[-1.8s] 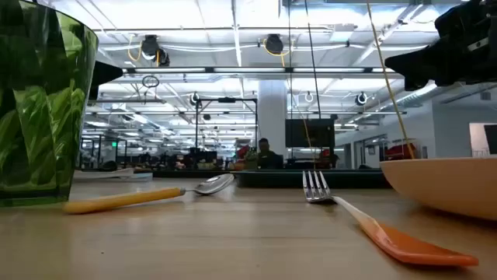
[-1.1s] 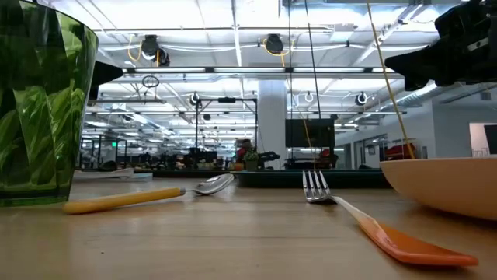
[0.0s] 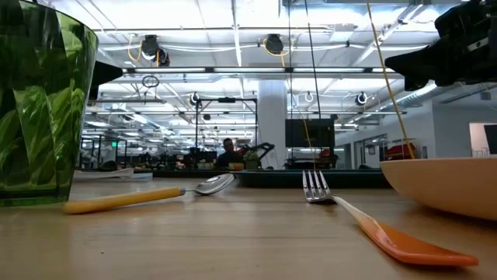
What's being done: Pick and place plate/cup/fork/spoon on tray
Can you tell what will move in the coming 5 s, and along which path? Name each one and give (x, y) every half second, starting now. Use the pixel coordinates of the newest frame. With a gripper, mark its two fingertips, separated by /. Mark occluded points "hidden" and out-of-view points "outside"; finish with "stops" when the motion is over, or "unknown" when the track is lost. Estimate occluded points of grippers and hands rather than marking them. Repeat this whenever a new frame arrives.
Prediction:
robot's left gripper: (121, 74)/(121, 74) (121, 74)/(121, 74) (121, 74)/(121, 74) (121, 74)/(121, 74) (121, 74)/(121, 73) (121, 73)/(121, 73) (122, 40)/(122, 40) outside outside outside outside

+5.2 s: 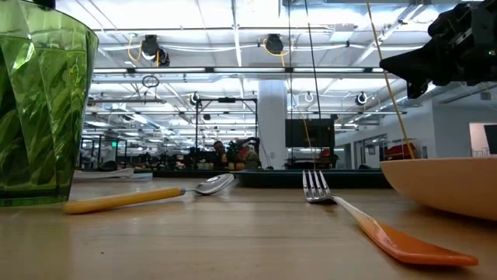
green translucent cup: (45, 105) (45, 105) (109, 79) (192, 48) (255, 33) (278, 38) (284, 41) (283, 82) (274, 116) (262, 133) (258, 141)
robot's left gripper: (48, 8)/outside (16, 49)/outside (65, 26)/(64, 25) outside outside (274, 6)/(274, 6) (279, 25)/(279, 25) (282, 68)/(282, 68) (269, 110)/(269, 110) (260, 118)/(260, 118) (262, 124)/(262, 124)
robot's right gripper: (385, 68)/(385, 68) (385, 69)/(385, 69) (385, 66)/(385, 66) (385, 75)/(385, 75) (384, 85)/(384, 85) (373, 79)/(373, 79) (372, 106)/(372, 106) (373, 110)/(373, 110) (373, 111)/(373, 111) (368, 102)/(368, 102) (368, 102)/(368, 102)

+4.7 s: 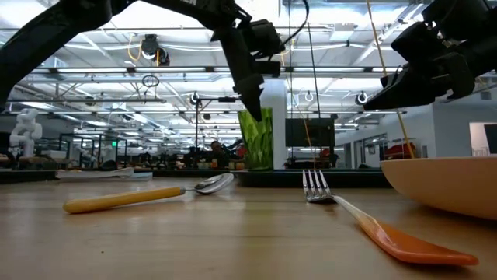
robot's left gripper: (260, 122)/(260, 122) (264, 124)/(264, 125) (263, 123)/(264, 124) (268, 117)/(269, 118) (271, 92)/(273, 93) (281, 69)/(282, 68) (260, 65)/(260, 65) (225, 107)/(224, 107) (254, 90)/(253, 90) (311, 26)/(310, 25) (306, 7)/(306, 6)
robot's right gripper: (368, 101)/(368, 101) (368, 102)/(368, 102) (368, 102)/(368, 102) (368, 101)/(368, 101) (368, 98)/(365, 98) (367, 97)/(364, 97) (397, 91)/(393, 94) outside outside outside outside

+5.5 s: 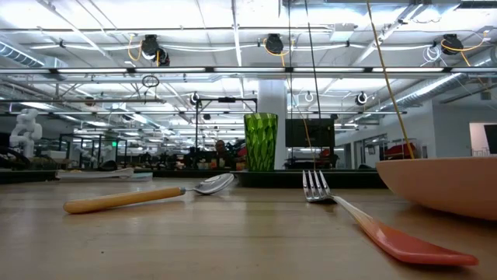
orange plate: (443, 186) (442, 135) (423, 67) (399, 59) (369, 86) (353, 112) (348, 135) (343, 159) (341, 168) stops
robot's left gripper: outside (316, 29)/(316, 28) (260, 73)/(260, 73) (235, 143)/(235, 144) (268, 133)/(269, 133) (277, 118)/(278, 118) (277, 113)/(278, 113) (279, 113)/(279, 114) (280, 114)/(281, 115) (305, 94)/(306, 94) (305, 100)/(309, 99)
robot's right gripper: outside outside outside (447, 31)/(447, 31) (372, 76)/(372, 76) (347, 125)/(347, 125) (351, 158)/(351, 158) (347, 169)/(346, 168) (344, 167)/(343, 164) (343, 121)/(340, 120) (355, 62)/(351, 67)

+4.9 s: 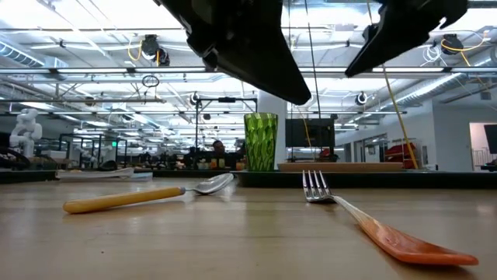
fork with orange handle: (376, 225) (376, 225) (376, 225) (376, 225) (376, 225) (379, 222) (385, 206) (353, 189) (348, 189) (339, 189) (342, 182)
robot's left gripper: (305, 98)/(307, 97) (303, 102)/(315, 99) (318, 96)/(324, 95) (372, 92)/(382, 90) (334, 168)/(323, 185) (349, 199)/(325, 218) (336, 200)/(332, 204) (322, 196)/(323, 198) (316, 194)/(322, 196) (272, 149)/(278, 151) (217, 136)/(222, 143)
robot's right gripper: (353, 65)/(349, 70) (361, 66)/(356, 71) (361, 66)/(357, 71) (369, 65)/(362, 72) (375, 68)/(366, 74) (387, 79)/(376, 86) (389, 82)/(380, 90) (369, 102)/(361, 105) (353, 151)/(342, 148) (348, 143)/(335, 145) (335, 174)/(323, 172)

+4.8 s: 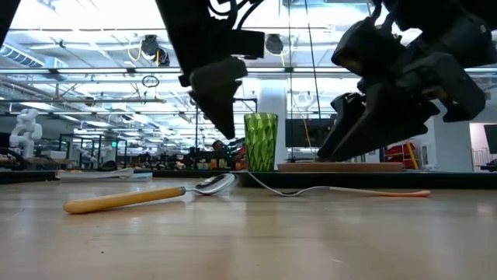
fork with orange handle: (339, 189) (345, 172) (350, 156) (377, 115) (407, 106) (421, 139) (421, 158) (420, 169) hidden hidden hidden
robot's left gripper: (226, 132)/(232, 139) (199, 152)/(204, 162) (199, 154)/(204, 163) (188, 154)/(194, 164) (206, 153)/(213, 161) (222, 150)/(230, 157) (223, 150)/(232, 157) (230, 149)/(239, 155) stops
robot's right gripper: (338, 147)/(326, 149) (329, 191)/(322, 190) (324, 168)/(324, 168) (347, 110)/(347, 110) (383, 103)/(383, 103) (406, 133)/(406, 133) (413, 154)/(413, 154) (408, 165)/(409, 165) (410, 172)/(411, 172) (404, 171)/(410, 170) (386, 147)/(394, 147)

